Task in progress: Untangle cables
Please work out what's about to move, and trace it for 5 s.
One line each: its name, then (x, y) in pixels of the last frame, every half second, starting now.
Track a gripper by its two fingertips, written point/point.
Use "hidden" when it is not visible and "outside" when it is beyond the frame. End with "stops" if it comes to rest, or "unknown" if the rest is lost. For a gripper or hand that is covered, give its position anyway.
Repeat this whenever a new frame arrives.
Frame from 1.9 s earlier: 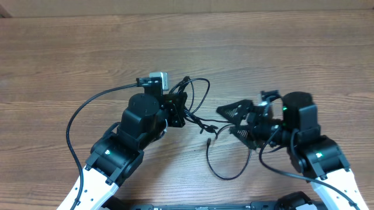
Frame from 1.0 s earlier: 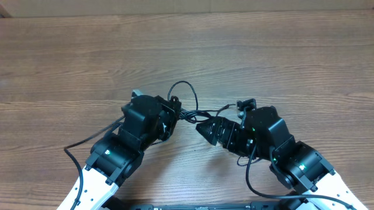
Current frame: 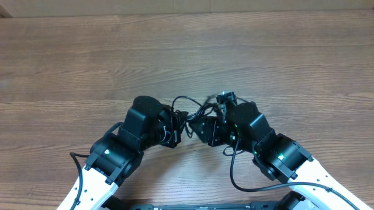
black cable with silver plug: (200, 113) (195, 104) (195, 105) (189, 103) (174, 97) (176, 97) (189, 96) (198, 99) (205, 105) (209, 113) (209, 108)
black cable with dark plugs: (195, 113) (192, 109) (192, 109) (186, 107) (171, 101) (173, 102) (185, 99) (193, 102) (199, 107) (203, 111) (202, 107)
black cable with silver plug: (198, 112) (194, 106) (194, 106) (188, 104) (174, 99) (175, 99) (187, 97) (196, 101) (202, 106) (206, 113) (206, 107)
robot's left gripper: (187, 114)/(187, 114) (188, 115)/(188, 115) (190, 115)/(190, 115) (184, 113)/(184, 113) (161, 100)/(161, 100) (166, 104)/(166, 104) (182, 98)/(183, 98) (190, 108)/(190, 108) (198, 119)/(199, 119) (200, 120)/(200, 120) (196, 113)/(196, 113)
robot's right gripper: (192, 123)/(202, 122) (197, 118)/(202, 118) (197, 117)/(198, 117) (195, 128)/(195, 128) (189, 140)/(189, 140) (188, 132)/(203, 131) (186, 124)/(201, 135) (185, 130)/(204, 130) (199, 127)/(218, 119) (199, 127)/(218, 118) (195, 128)/(214, 117)

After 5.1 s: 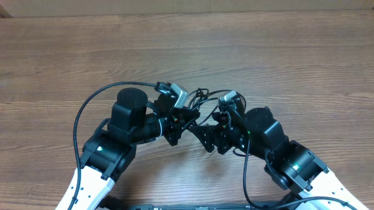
black cable with silver plug: (209, 107) (209, 108) (208, 111) (205, 114) (203, 114) (200, 112) (199, 111) (197, 113) (195, 117) (195, 121) (195, 124)
black cable with dark plugs: (202, 106) (203, 107) (202, 111) (201, 115) (200, 115) (197, 113) (196, 113) (194, 115) (191, 118) (190, 120) (186, 121)
black cable with silver plug: (206, 107) (206, 107) (205, 112) (203, 115) (202, 116) (199, 114) (197, 114) (195, 116) (193, 119) (192, 121) (189, 122)
robot's left gripper: (199, 114)/(199, 114) (203, 117)/(203, 117) (203, 117)/(203, 117) (203, 119)/(208, 126) (198, 119)/(208, 132) (177, 109)/(195, 124) (181, 116)/(194, 135) (179, 114)/(194, 134) (181, 113)/(191, 125) (186, 119)/(186, 119) (170, 112)/(170, 112)
robot's right gripper: (193, 128)/(212, 116) (193, 128)/(207, 118) (193, 122)/(195, 120) (198, 120)/(198, 120) (200, 118)/(200, 118) (198, 112)/(198, 112) (198, 109)/(198, 109) (195, 113)/(195, 113) (191, 117)/(191, 117) (190, 118)/(190, 118) (195, 125)/(195, 125)

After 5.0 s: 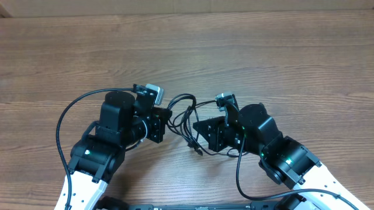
black cable with silver plug: (195, 124) (194, 118) (191, 112) (197, 114) (213, 113) (213, 97) (176, 90) (183, 107) (189, 124) (195, 124) (191, 116)
black cable with dark plugs: (186, 121) (182, 117) (179, 109) (190, 109) (210, 106) (210, 100) (175, 92) (181, 108) (186, 123) (197, 117) (181, 98)
black cable with silver plug: (189, 122) (187, 119) (184, 113) (193, 112) (212, 108) (213, 101) (178, 94) (183, 110) (188, 125) (198, 120) (186, 107)
robot's left gripper: (170, 112)/(170, 112) (164, 109)/(165, 109) (162, 103)/(162, 103) (178, 105)/(178, 105) (193, 118)/(193, 118) (181, 106)/(181, 106) (152, 87)/(152, 87) (154, 93)/(154, 93) (180, 111)/(180, 111) (184, 110)/(184, 111) (136, 82)/(137, 82)
robot's right gripper: (195, 125)/(195, 125) (224, 133)/(225, 133) (211, 131)/(239, 131) (184, 130)/(204, 119) (205, 110)/(230, 115) (231, 118)/(259, 130) (230, 122)/(257, 134) (184, 114)/(204, 109) (181, 106)/(203, 102) (223, 117)/(250, 127) (241, 118)/(269, 132)

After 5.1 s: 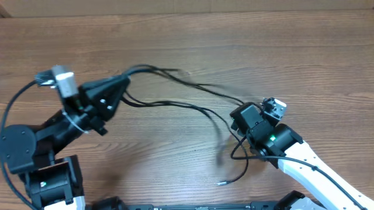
black cable with silver plug: (190, 114) (154, 132) (160, 136) (171, 143) (182, 145) (185, 143) stops
black cable with dark plugs: (177, 93) (117, 99) (136, 104) (153, 116) (169, 122) (174, 121) stops
black cable with silver plug: (182, 104) (120, 104) (144, 114) (164, 128) (178, 133) (182, 131) stops
robot's left gripper: (125, 78)/(126, 78) (114, 77)/(114, 77) (116, 77)/(117, 77) (140, 88)/(140, 88) (171, 104)/(181, 106) (153, 108)/(181, 111) (119, 120)/(148, 114) stops
robot's right gripper: (244, 118)/(271, 132) (241, 118)/(267, 133) (226, 118)/(251, 132) (219, 118)/(244, 130) (218, 119)/(242, 131) (212, 119)/(237, 128) (201, 111)/(226, 116) (185, 111)/(207, 111) (178, 103)/(197, 101) (186, 100)/(186, 100) (189, 107)/(189, 107)

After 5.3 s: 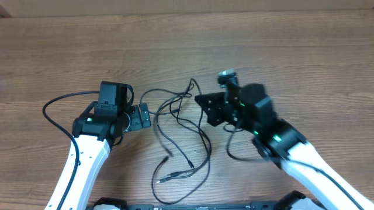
black cable with silver plug: (185, 140) (211, 115) (258, 83) (296, 70) (323, 96) (275, 79) (278, 73) (306, 89) (297, 102) (275, 110) (261, 116)
black cable with dark plugs: (176, 122) (182, 120) (187, 120) stops
black cable with silver plug: (183, 132) (197, 133) (204, 130) (210, 128) (212, 128) (210, 128) (212, 128) (214, 128) stops
robot's right gripper: (198, 97)/(198, 97) (234, 74)/(234, 74) (291, 42)/(291, 42) (372, 22)/(372, 22) outside outside outside outside (333, 41)/(333, 41) (303, 58)/(303, 58) (281, 77)/(281, 77)

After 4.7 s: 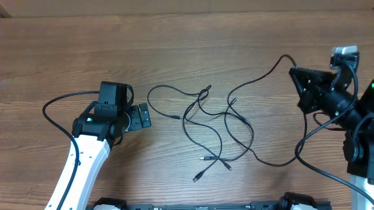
black cable with silver plug: (268, 115) (257, 116) (251, 118) (259, 111) (283, 105) (304, 120) (314, 132) (316, 140) stops
robot's right gripper: (291, 72)/(291, 72) (277, 76)/(277, 76) (268, 93)/(268, 93) (278, 72)/(278, 72) (335, 60)/(335, 60) outside outside outside outside outside (322, 100)/(334, 129)

